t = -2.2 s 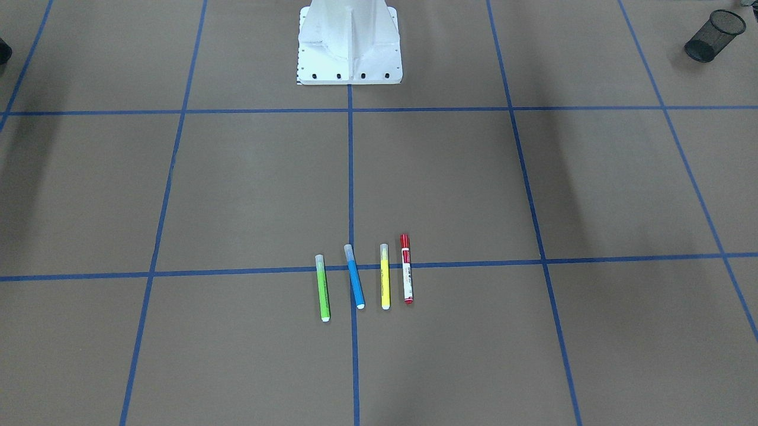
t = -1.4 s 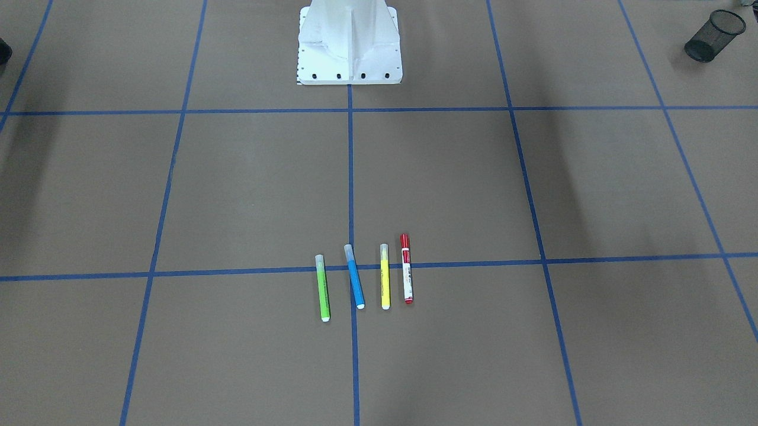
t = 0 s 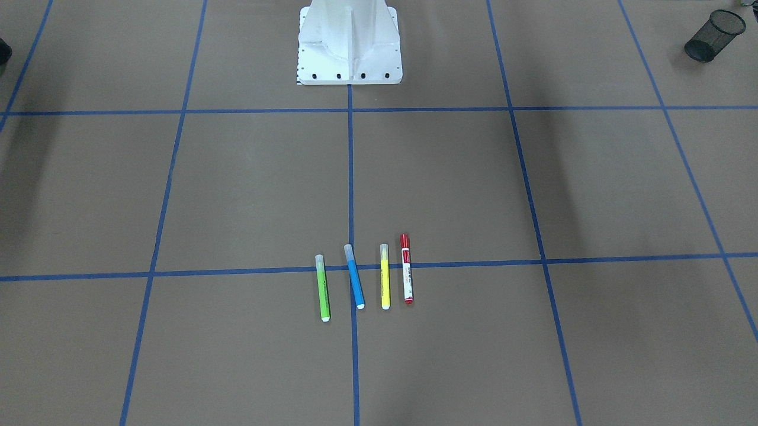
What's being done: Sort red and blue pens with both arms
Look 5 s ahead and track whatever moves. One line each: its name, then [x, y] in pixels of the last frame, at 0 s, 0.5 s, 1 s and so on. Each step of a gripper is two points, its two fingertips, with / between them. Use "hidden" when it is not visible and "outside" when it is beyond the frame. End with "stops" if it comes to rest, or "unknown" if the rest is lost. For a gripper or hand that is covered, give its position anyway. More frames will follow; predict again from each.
right gripper: outside outside outside outside [465, 219]/[499, 221] [429, 233]/[460, 234] [393, 247]/[420, 247] [395, 248]/[417, 248] [397, 248]/[415, 248] [399, 248]/[412, 248] [413, 248]/[423, 248]

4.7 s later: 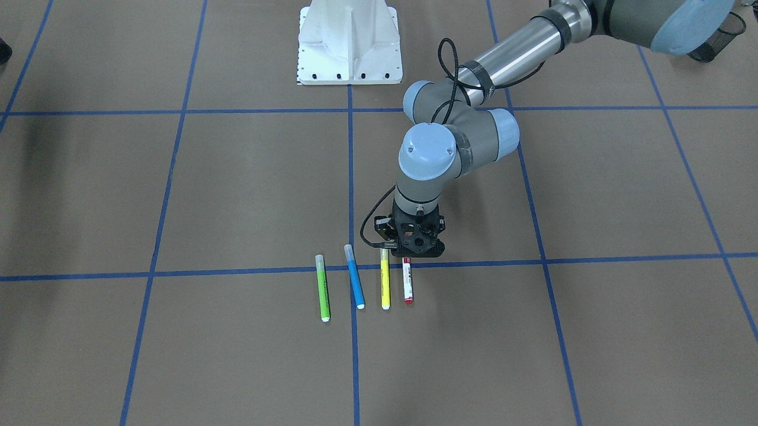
red and white marker pen: [406, 269] [431, 269] [460, 271] [523, 281] [586, 292] [641, 301] [650, 301] [657, 302] stops
left gripper: outside outside outside outside outside [123, 212]/[177, 199] [199, 215]/[243, 205] [265, 220]/[299, 214] [295, 235]/[327, 229] [326, 249]/[355, 244] [341, 257]/[366, 252]
right gripper: [400, 248]/[411, 248] [423, 247]/[434, 247] [451, 247]/[461, 247] [511, 253]/[523, 253] [572, 260]/[585, 259] [625, 265]/[640, 264] [635, 266]/[649, 265] [642, 266]/[656, 265] stops

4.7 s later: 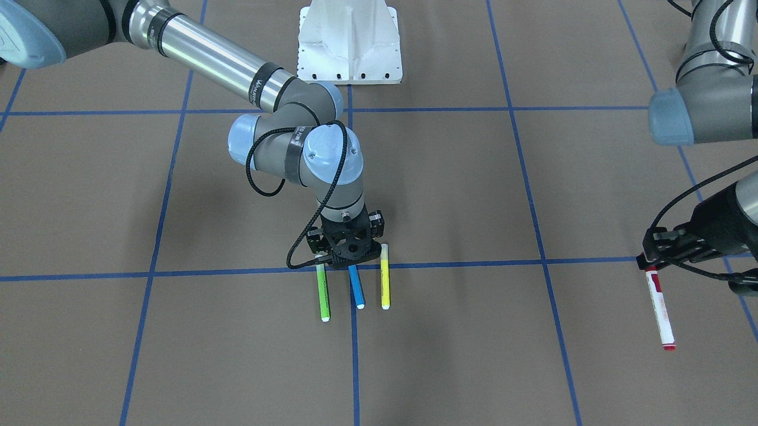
red and white marker pen: [659, 303] [659, 303] [659, 303] [659, 303] [661, 302] [667, 301] [705, 295] hidden hidden hidden hidden
blue marker pen: [354, 277] [354, 277] [354, 277] [356, 277] [360, 276] [358, 275] [317, 268] hidden hidden hidden hidden
left gripper: [340, 256]/[368, 251] [342, 258]/[364, 254] [344, 259]/[361, 257] [347, 260]/[361, 257] [352, 258]/[363, 256] [350, 256]/[360, 253] [310, 247]/[320, 245] outside outside outside outside
right gripper: [643, 267]/[657, 266] [643, 267]/[657, 266] [643, 267]/[657, 266] [644, 267]/[658, 266] [645, 267]/[659, 265] [650, 266]/[664, 264] [684, 260]/[699, 258] outside outside outside outside

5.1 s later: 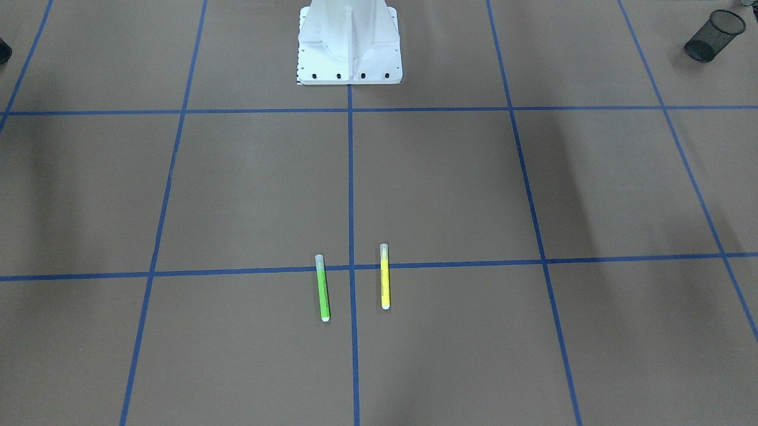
red and white marker pen: hidden hidden hidden [746, 8] [737, 6] [734, 3] [731, 6] [726, 13] [721, 19] [718, 24] [717, 28]

